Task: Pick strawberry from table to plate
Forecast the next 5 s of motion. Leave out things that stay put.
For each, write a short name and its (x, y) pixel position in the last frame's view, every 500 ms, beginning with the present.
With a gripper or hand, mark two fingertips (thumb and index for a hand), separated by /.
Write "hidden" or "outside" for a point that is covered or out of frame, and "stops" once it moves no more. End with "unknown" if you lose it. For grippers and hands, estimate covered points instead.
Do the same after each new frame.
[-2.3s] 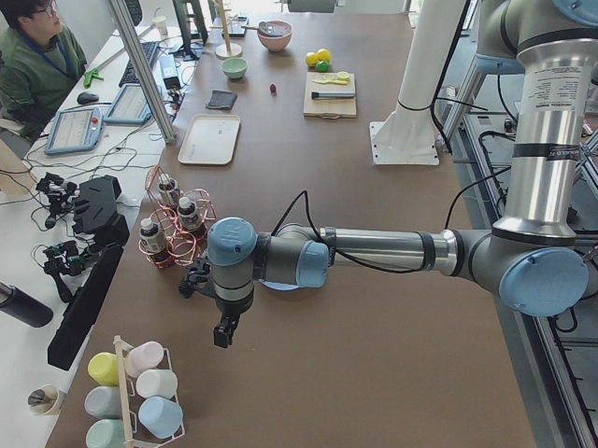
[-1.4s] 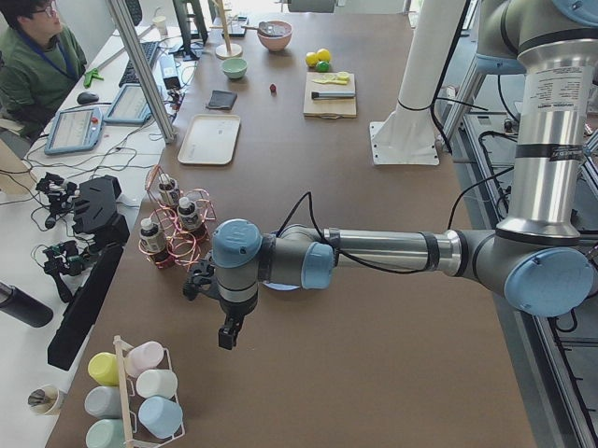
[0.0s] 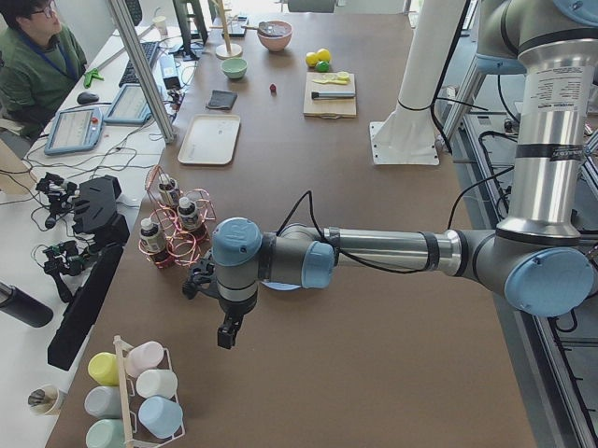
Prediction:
robot's left gripper: (231, 342)/(246, 308) (226, 336)/(242, 303) (232, 341)/(248, 307) (235, 343)/(251, 310) (235, 325)/(247, 291) (239, 305)/(247, 274) (245, 307)/(251, 278) (252, 302)/(258, 274) (264, 299)/(269, 273) (268, 299)/(273, 278) (272, 288)/(272, 285)
robot's right gripper: outside outside outside outside (278, 6)/outside (272, 22)/(272, 17) (269, 28)/(270, 23) (266, 39)/(268, 32) stops

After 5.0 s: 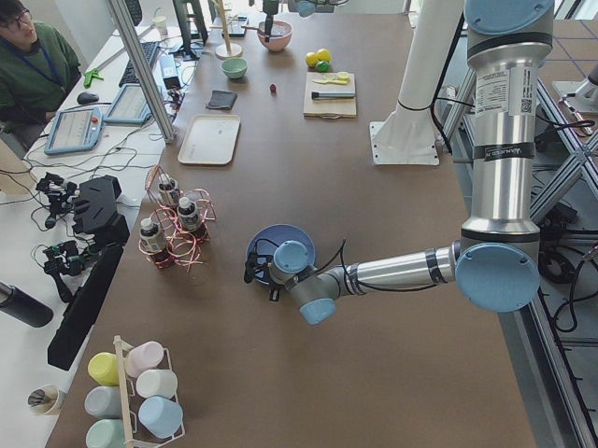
blue plate: (280, 254) (276, 232) (276, 202) (278, 165) (283, 148) (289, 135) (294, 125) (295, 125) (299, 126) (305, 128) (311, 131)
robot's left gripper: (273, 287)/(273, 285) (275, 266)/(275, 265) (265, 229)/(265, 228) (276, 187)/(276, 186) (284, 155)/(284, 154) (296, 146)/(296, 145) (302, 145)/(302, 144) (304, 145)/(303, 144) (305, 145)/(304, 144) (305, 146)/(305, 145) (317, 150)/(316, 149)
robot's right gripper: (265, 40)/(267, 33) (265, 40)/(267, 33) (266, 44)/(267, 36) (269, 58)/(269, 50) (272, 74)/(272, 65) (269, 82)/(270, 73) (270, 88)/(270, 79) (271, 92)/(272, 83) stops

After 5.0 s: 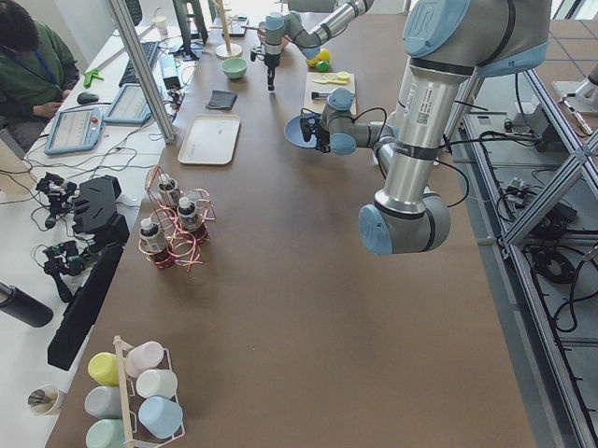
hand on the right: (64, 95)/(66, 99) (64, 95)/(66, 99) (64, 95)/(66, 99) (63, 95)/(66, 99) (63, 96)/(66, 100) (63, 96)/(65, 100) (63, 96)/(65, 100) (63, 88)/(68, 91) (63, 79)/(70, 82) (94, 64)/(101, 66) (140, 46)/(146, 47)
robot's left gripper: (317, 150)/(317, 149) (318, 155)/(318, 154) (309, 161)/(306, 146) (279, 174)/(283, 155) (254, 190)/(261, 171) (246, 224)/(255, 203) (248, 270)/(259, 246) (246, 282)/(258, 257) stops
robot's right gripper: (268, 88)/(269, 85) (266, 85)/(267, 82) (264, 84)/(265, 81) (269, 83)/(270, 80) (281, 94)/(282, 91) (295, 109)/(295, 106) (312, 124)/(311, 120) (314, 134)/(314, 130) (311, 136)/(310, 131) (309, 139)/(309, 135) (308, 142)/(308, 134)

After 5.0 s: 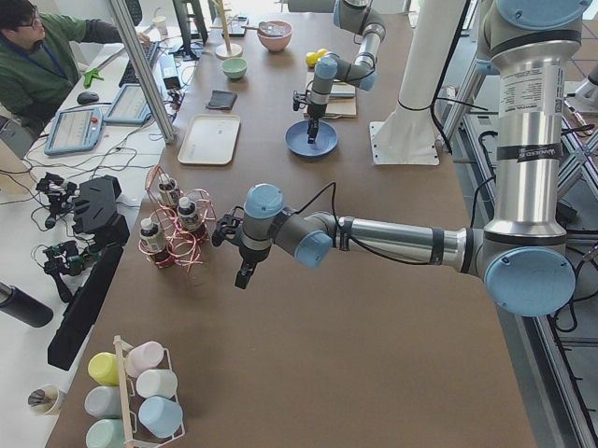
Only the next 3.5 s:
white stick with green handle: (116, 56) (115, 56) (114, 55) (114, 55) (113, 54) (112, 53) (96, 38) (84, 26)
hand on the right: (143, 45)/(149, 46) (126, 53)/(134, 54) (110, 61)/(118, 62) (104, 63)/(111, 64) (102, 62)/(109, 63) (100, 62)/(107, 63) (84, 45)/(91, 43) (72, 32)/(79, 29)
robot's left gripper: (243, 285)/(255, 260) (243, 286)/(256, 261) (240, 307)/(256, 281) (233, 326)/(250, 296) (233, 333)/(249, 301) (236, 340)/(251, 307) stops
robot's right gripper: (308, 142)/(308, 133) (303, 128)/(303, 116) (282, 86)/(283, 75) (278, 45)/(276, 36) (285, 10)/(283, 2) (289, 1)/outside stops

